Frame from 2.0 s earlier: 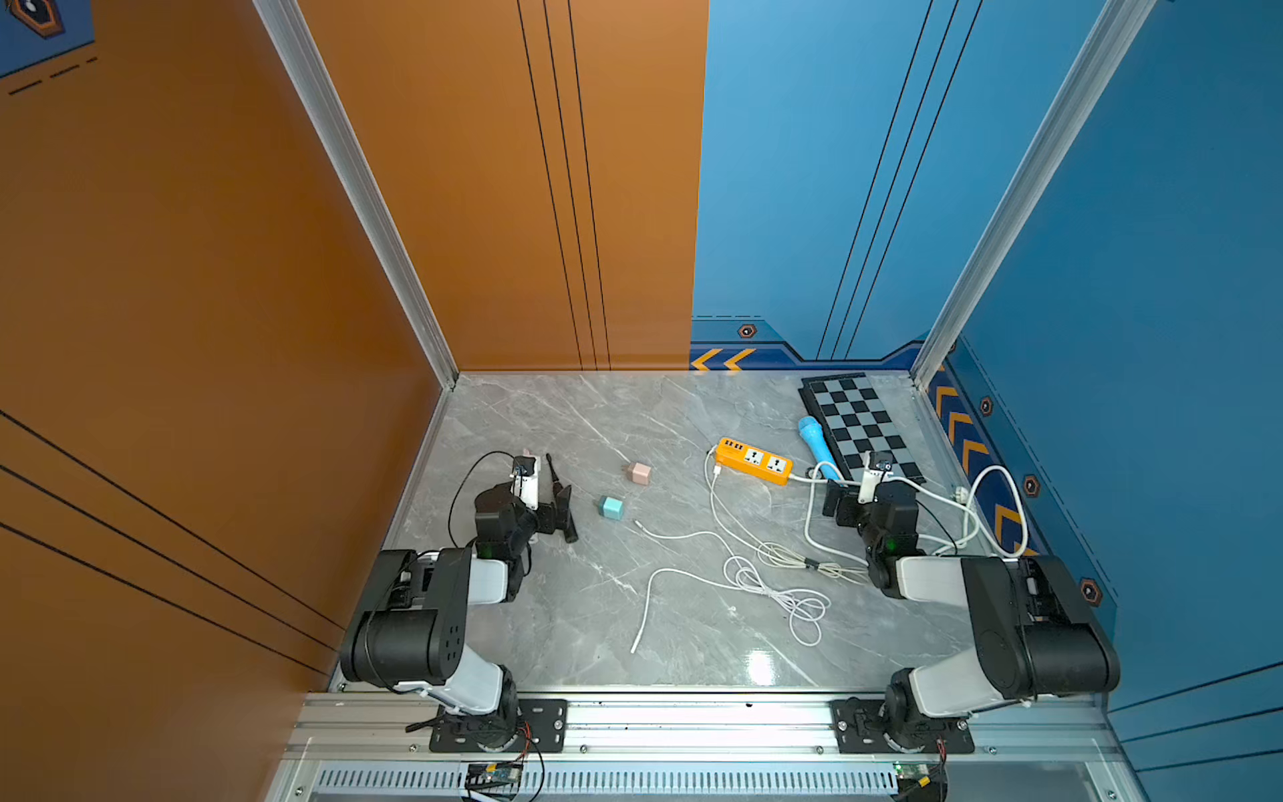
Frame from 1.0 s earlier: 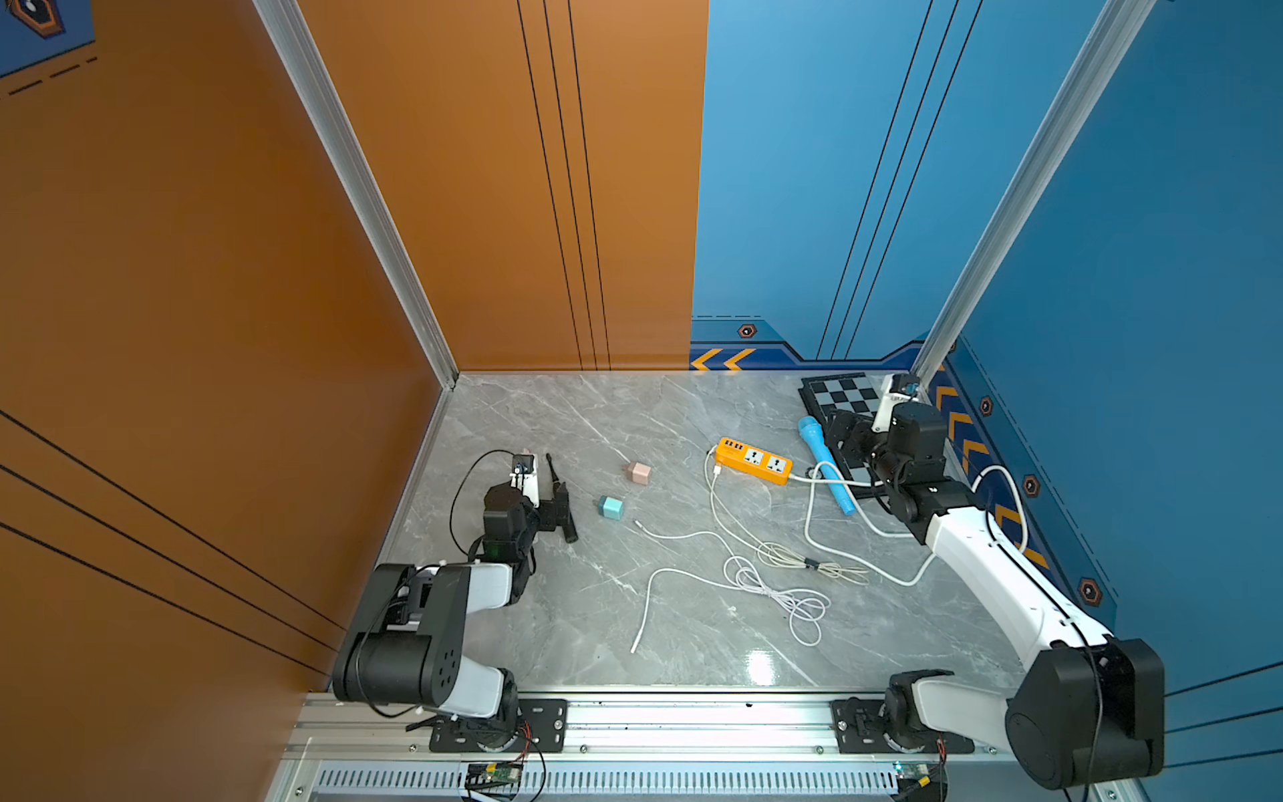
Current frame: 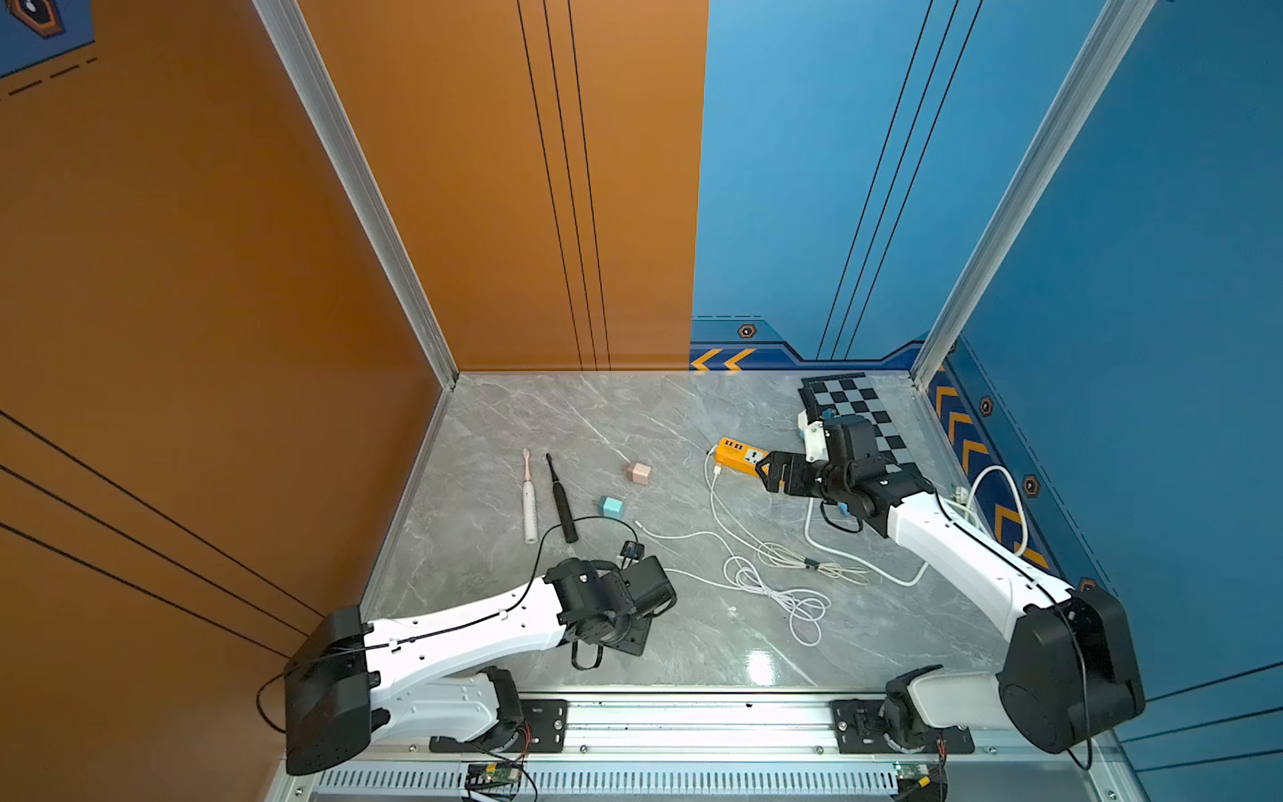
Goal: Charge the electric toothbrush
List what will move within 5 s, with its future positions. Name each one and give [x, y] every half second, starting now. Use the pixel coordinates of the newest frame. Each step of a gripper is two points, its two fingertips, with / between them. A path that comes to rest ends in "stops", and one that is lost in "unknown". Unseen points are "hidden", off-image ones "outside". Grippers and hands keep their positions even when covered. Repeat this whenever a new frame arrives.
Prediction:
white charging cable: [738, 581] [738, 581] [738, 581] [750, 573] [746, 556] [746, 550] [734, 537] [728, 534] stops
robot's left gripper: [606, 622]/[639, 632] [620, 645]/[642, 654] [631, 650]/[637, 654] [625, 541]/[627, 543] [651, 483]/[652, 486] [673, 467]/[673, 470] [683, 461]/[683, 463] [684, 453]/[685, 455] [662, 400]/[684, 439] [693, 455]/[703, 489] [694, 463]/[699, 481]
robot's right gripper: [758, 467]/[800, 472] [758, 469]/[800, 473] [760, 468]/[803, 474] [758, 466]/[792, 476] [719, 471]/[743, 474] [691, 475]/[705, 479] [690, 454]/[692, 456] [689, 454]/[691, 456] [712, 441]/[714, 442] [699, 458]/[700, 458] [699, 463]/[700, 463]

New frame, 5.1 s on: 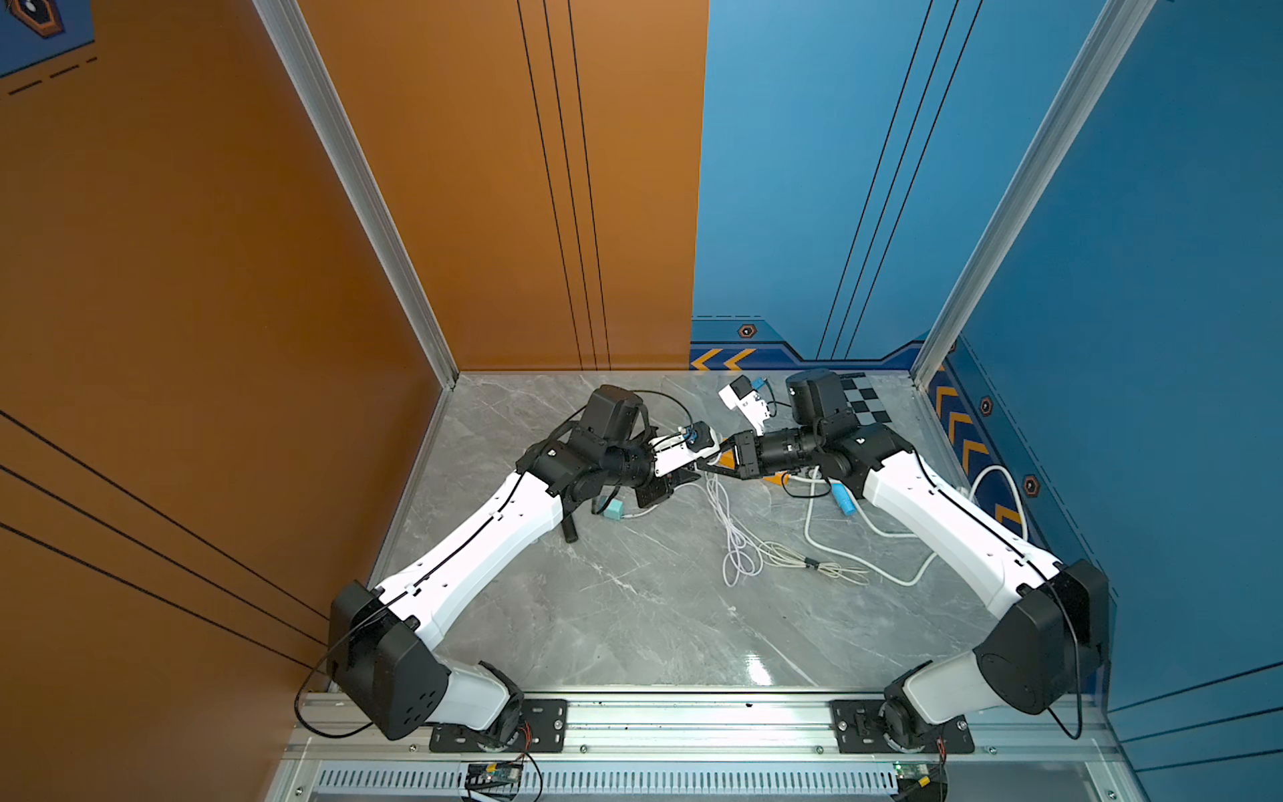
white charging cable: [726, 529] [726, 529] [726, 519] [726, 519] [726, 519] [726, 519] [726, 519] [726, 519] [726, 519] [728, 514] [727, 502]
teal charger cube: [611, 507] [611, 507] [611, 507] [611, 507] [611, 507] [615, 508] [624, 512] [629, 515] [631, 513] [643, 490] [665, 427]
robot's left gripper: [695, 466]/[698, 478] [693, 470]/[695, 477] [643, 445]/[665, 467] [590, 498]/[604, 524] [600, 486]/[612, 511] [604, 500]/[613, 518] [616, 506]/[622, 521] [625, 513]/[630, 528] [625, 518]/[628, 528] [637, 485]/[641, 496] [666, 428]/[669, 441]
robot's right gripper: [698, 464]/[700, 464] [696, 466]/[697, 467] [744, 443]/[747, 443] [745, 443]/[747, 443] [745, 439]/[748, 440] [744, 438]/[747, 439] [745, 441]/[748, 442] [749, 441]/[751, 442] [749, 442]/[752, 443] [756, 436]/[759, 438] [717, 410]/[720, 411]

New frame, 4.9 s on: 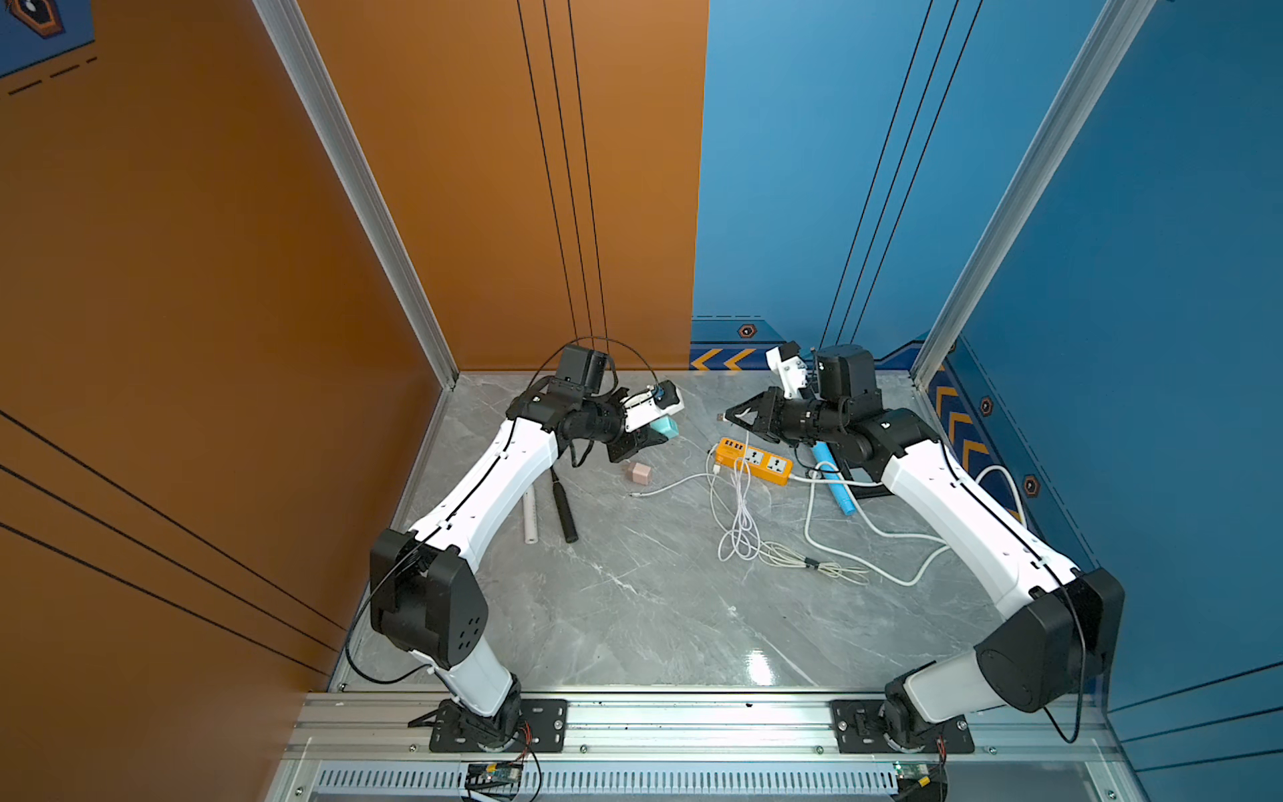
teal charger cube: [664, 427] [672, 429] [672, 429] [680, 434] [685, 441] [690, 445] hidden hidden [655, 557] stops
robot's left gripper: [662, 426]/[665, 439] [673, 428]/[675, 442] [674, 428]/[676, 442] [682, 433]/[684, 447] [688, 436]/[690, 450] [690, 445]/[692, 460] [658, 510]/[659, 525] [649, 543]/[650, 556] [646, 541]/[650, 564] [630, 484]/[645, 512] [635, 485]/[644, 496]
robot's right gripper: [727, 414]/[729, 415] [692, 421]/[695, 422] [689, 421]/[691, 422] [694, 428]/[697, 429] [695, 432]/[697, 433] [701, 437]/[705, 439] [761, 422]/[778, 429] stops

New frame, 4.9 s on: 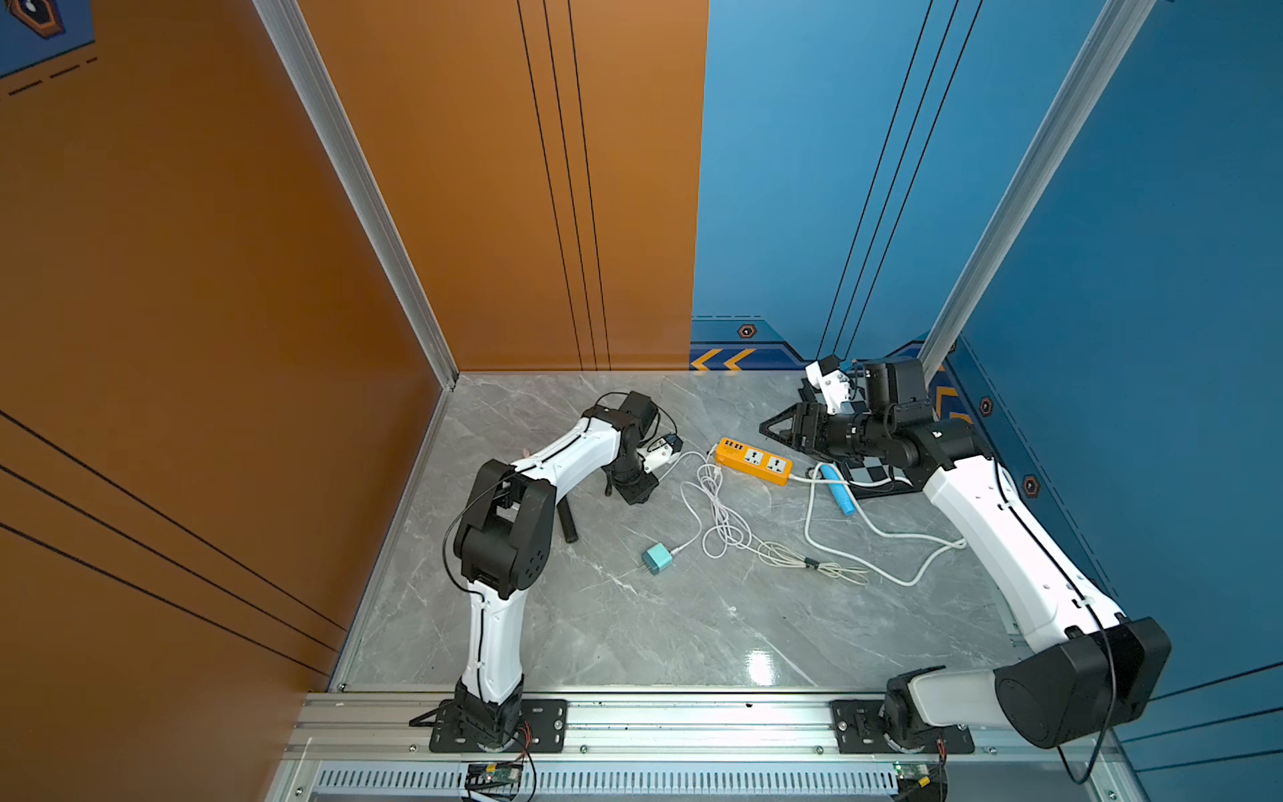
white charging cable: [708, 513] [708, 513] [708, 513] [711, 510] [730, 503] [733, 488] [731, 485] [726, 487] [731, 488] [742, 490] [746, 496]
robot's left gripper: [635, 489]/[644, 500] [637, 484]/[644, 492] [638, 491]/[640, 493] [640, 463]/[641, 465] [680, 396]/[681, 399] [715, 364]/[715, 365] [716, 356]/[716, 357] [718, 352]/[718, 353] [721, 348]/[723, 368] [570, 331]/[621, 355] [529, 506]/[564, 494]
robot's right gripper: [761, 428]/[780, 437] [763, 427]/[782, 436] [764, 427]/[783, 435] [763, 424]/[782, 433] [739, 399]/[755, 411] [729, 366]/[744, 376] [738, 349]/[751, 359] [723, 359]/[727, 362] [726, 361]/[727, 363] [754, 367]/[755, 368] [758, 387]/[759, 387]

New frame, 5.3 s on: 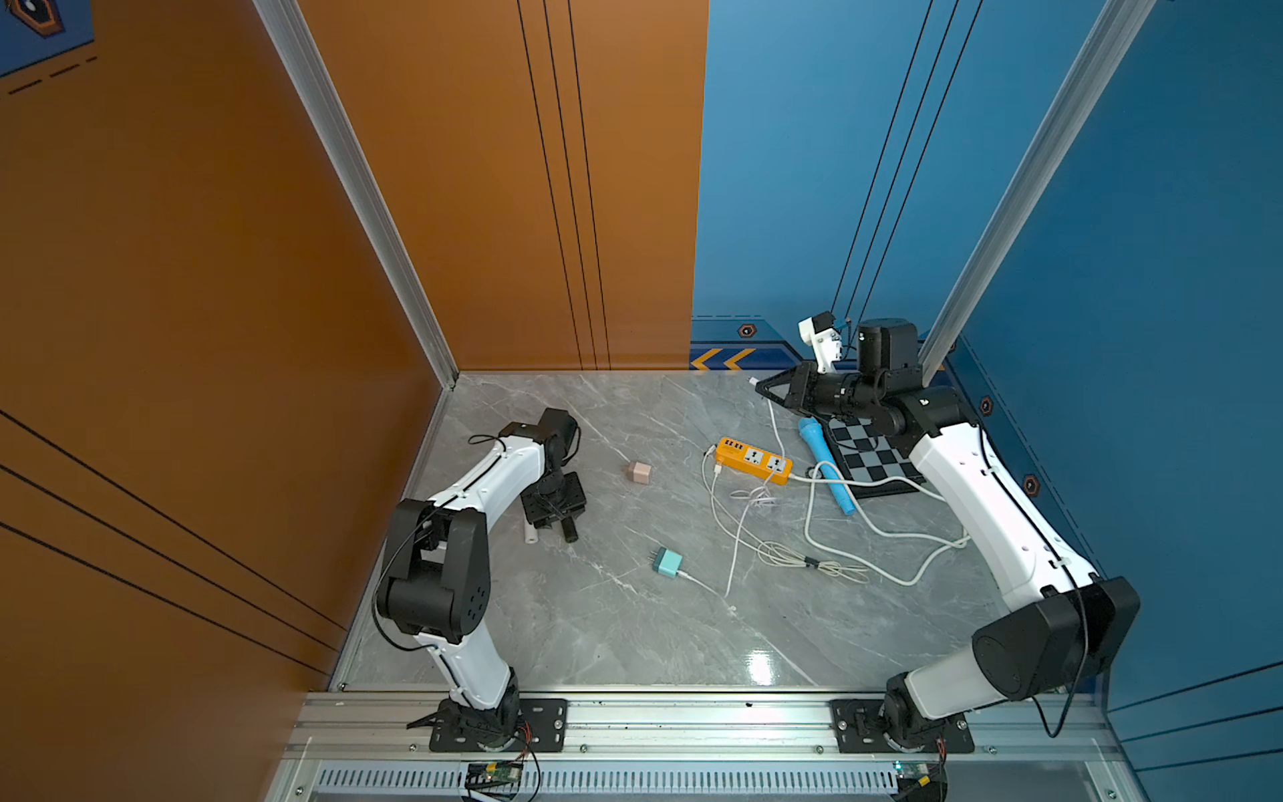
white charging cable: [748, 499] [749, 500] [750, 501] [750, 501] [738, 511] [732, 518] stops
black electric toothbrush: [561, 499] [564, 499] [566, 499] [569, 499] [590, 411] [599, 395] [604, 403] stops
robot's left gripper: [552, 526]/[574, 518] [558, 528]/[575, 522] [568, 517]/[580, 513] [571, 519]/[581, 515] [605, 424]/[614, 417] [640, 416]/[646, 406] [644, 424]/[649, 413] stops
robot's right gripper: [758, 388]/[760, 388] [758, 390]/[760, 390] [761, 389]/[762, 390] [762, 390]/[763, 391] [734, 400]/[736, 400] [675, 447]/[677, 444] stops

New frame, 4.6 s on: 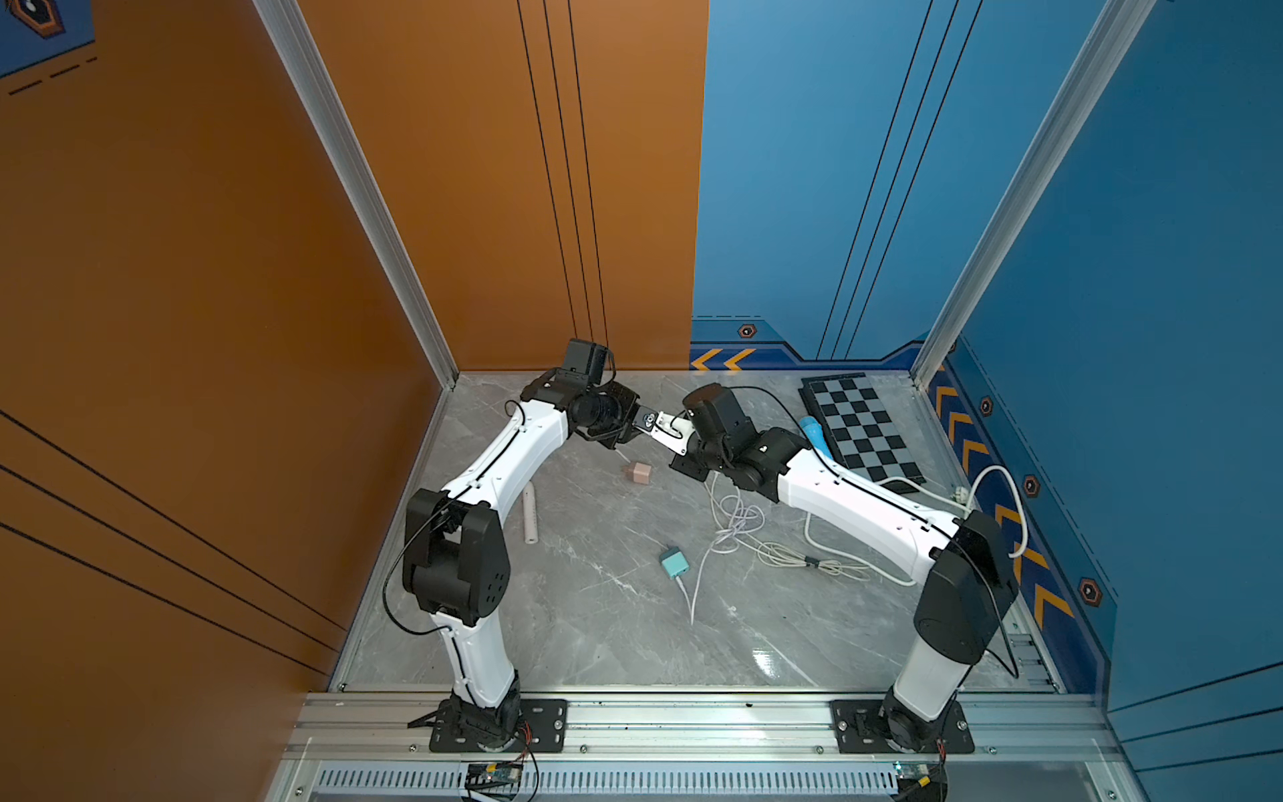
black electric toothbrush: [605, 405] [605, 405] [606, 404] [610, 403] [614, 403] [617, 403] [621, 411] [597, 446] [563, 497] stops
robot's left gripper: [646, 428]/[650, 417] [646, 427]/[651, 417] [647, 425]/[652, 414] [649, 422]/[654, 411] [653, 421]/[658, 411] [655, 415]/[659, 405] [656, 416]/[660, 406] [618, 457]/[624, 447] [568, 516]/[575, 507] [568, 516]/[592, 497] [655, 500]/[678, 505]
robot's right gripper: [672, 437]/[673, 435] [672, 438]/[674, 436] [673, 435]/[674, 432] [672, 433]/[674, 430] [674, 433]/[675, 431] [674, 426]/[676, 424] [676, 429]/[678, 426] [686, 437]/[709, 415] [695, 442]/[720, 425] [699, 443]/[725, 426] [702, 447]/[729, 430]

